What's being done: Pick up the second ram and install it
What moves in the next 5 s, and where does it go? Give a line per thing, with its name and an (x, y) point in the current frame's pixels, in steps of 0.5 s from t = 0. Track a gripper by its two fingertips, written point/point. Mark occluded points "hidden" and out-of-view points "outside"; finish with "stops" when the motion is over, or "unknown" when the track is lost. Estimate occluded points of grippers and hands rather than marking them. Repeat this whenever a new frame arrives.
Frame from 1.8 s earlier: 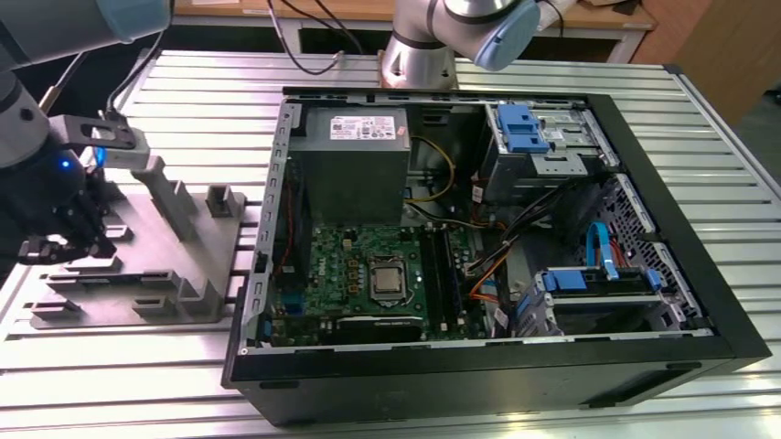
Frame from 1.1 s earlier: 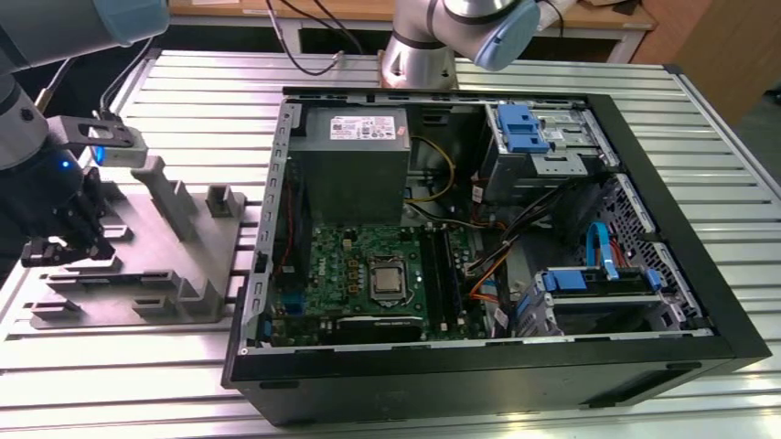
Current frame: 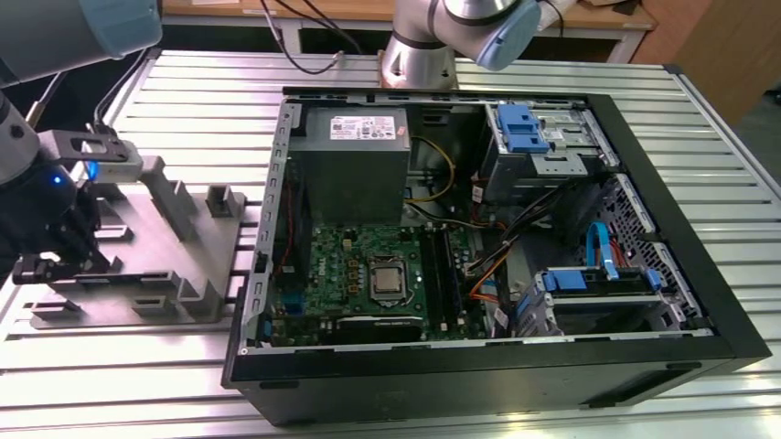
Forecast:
gripper: (97, 270)/(97, 270) (97, 272)/(97, 272) (97, 272)/(97, 273) (98, 270)/(96, 275) (101, 265)/(94, 281) stops

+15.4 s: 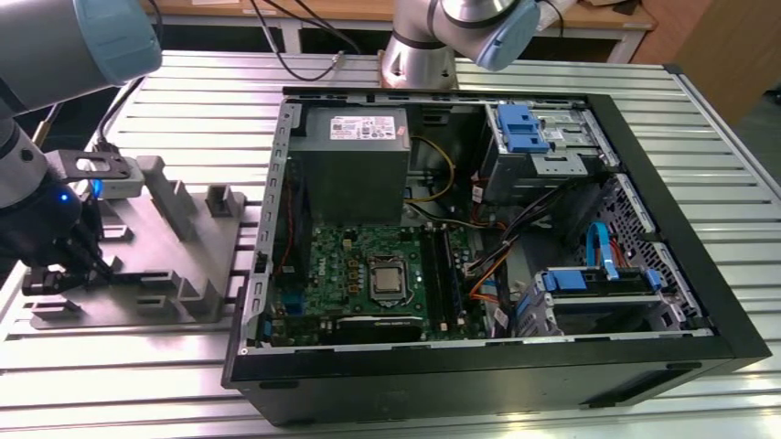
RAM stick: (112, 282) (110, 279) (108, 278) (107, 277) (105, 275) (102, 274) (100, 272) (97, 268) (92, 262) (87, 256) (81, 250)
gripper: (101, 277)/(101, 279) (100, 276)/(99, 278) (99, 275)/(98, 277) (99, 275)/(98, 277) (98, 275)/(98, 276) (96, 272)/(96, 274) (93, 268)/(92, 270) (89, 265)/(89, 267) (83, 259)/(83, 261) (77, 253)/(76, 255) (71, 248)/(70, 249)

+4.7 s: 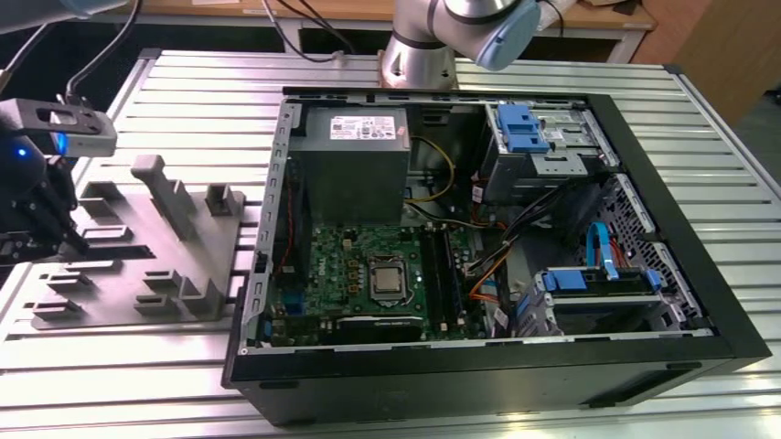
RAM stick: (84, 254) (79, 248) (73, 242) (65, 234) (56, 225) (41, 210) (25, 194) (10, 179) (2, 166) (0, 159) (1, 157)
gripper: (75, 251)/(74, 253) (68, 245)/(67, 247) (60, 237)/(59, 239) (50, 228)/(50, 230) (40, 219)/(39, 221) (28, 207)/(27, 209) (6, 187)/(5, 189) outside outside outside outside

